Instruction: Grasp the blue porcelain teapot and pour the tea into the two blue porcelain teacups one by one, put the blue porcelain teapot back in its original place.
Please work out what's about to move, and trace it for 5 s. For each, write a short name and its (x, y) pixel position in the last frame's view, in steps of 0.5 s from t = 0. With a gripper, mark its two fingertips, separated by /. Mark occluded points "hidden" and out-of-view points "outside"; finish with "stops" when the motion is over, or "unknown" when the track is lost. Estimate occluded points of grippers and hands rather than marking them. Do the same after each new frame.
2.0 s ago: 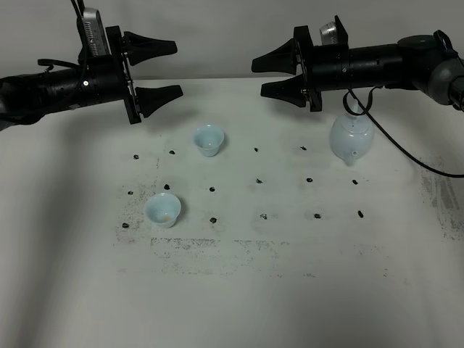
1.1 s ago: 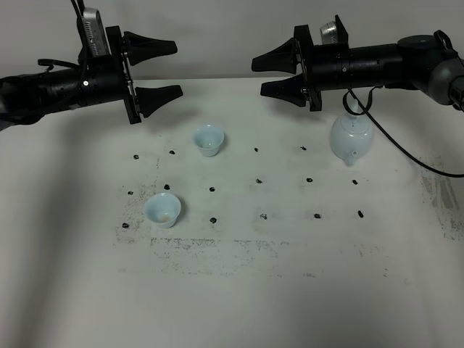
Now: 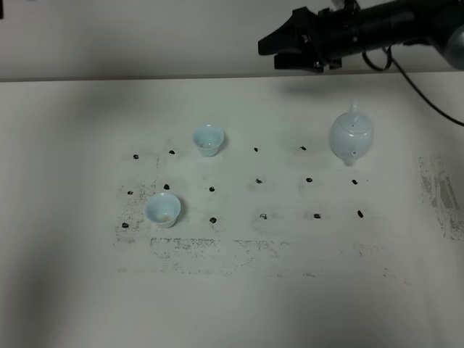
right gripper: (275, 62)/(259, 48) (299, 34)/(278, 25) (313, 23)/(292, 15) (315, 22)/(294, 14) (315, 22)/(294, 14) (315, 22)/(294, 14) (315, 22)/(294, 14) (315, 22)/(294, 14) outside (242, 41)/(260, 22) (269, 82)/(284, 63)

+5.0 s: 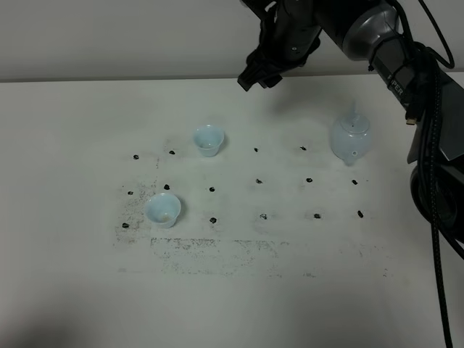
right gripper: (271, 86)/(286, 67) (308, 92)/(324, 74) (327, 96)/(344, 78) (340, 99)/(357, 81) (348, 101)/(367, 84) (347, 102)/(368, 86) (350, 93)/(374, 76) (346, 95)/(366, 77) (343, 100)/(358, 83) (351, 113)/(368, 97) (365, 117)/(386, 102)

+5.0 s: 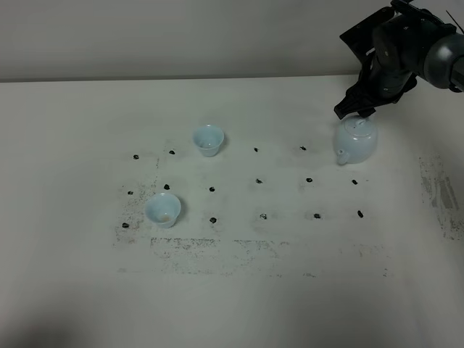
right gripper: (365, 117)/(386, 102) (369, 119)/(392, 105) (383, 114)/(408, 101) (399, 124)/(428, 111) (415, 134)/(447, 121) (409, 149)/(439, 138) (397, 161)/(423, 151) (388, 166)/(415, 156) (387, 173)/(418, 164) (399, 170)/(435, 162) (398, 170)/(436, 162)

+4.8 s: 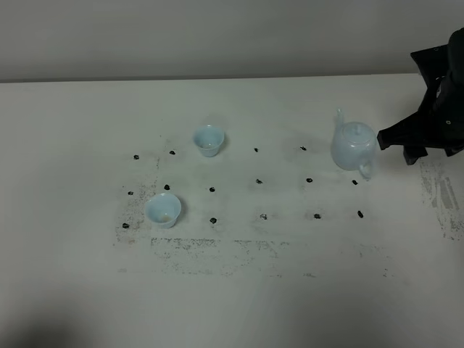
right gripper: (410, 164)/(450, 156) (379, 180)/(415, 171) (367, 175)/(400, 166) (362, 175)/(394, 165) (358, 174)/(389, 164) (357, 175)/(388, 165) (357, 173)/(387, 163) (357, 172)/(387, 162) (357, 172)/(386, 162) (358, 171)/(385, 162) (366, 171)/(376, 166)

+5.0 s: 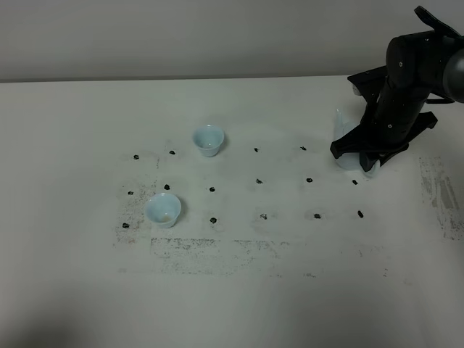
pale blue porcelain teapot: (356, 145) (356, 145) (356, 143) (342, 129) (323, 117) (287, 116) (272, 114) (262, 120) (259, 118) (256, 117) (253, 114)
right gripper: (366, 171)/(375, 167) (367, 171)/(375, 167) (366, 170)/(374, 165) (355, 152)/(361, 148) (340, 137)/(345, 133) (311, 131)/(315, 126) (299, 124)/(303, 119) (291, 126)/(293, 121) (288, 121)/(289, 116) (285, 117)/(286, 112) (282, 112)/(281, 107)

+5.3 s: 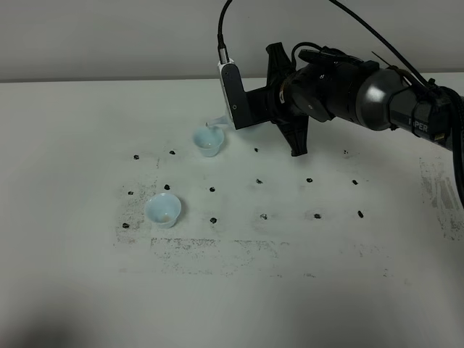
right gripper: (279, 109)/(278, 104) (276, 106)/(275, 101) (274, 103)/(272, 98) stops

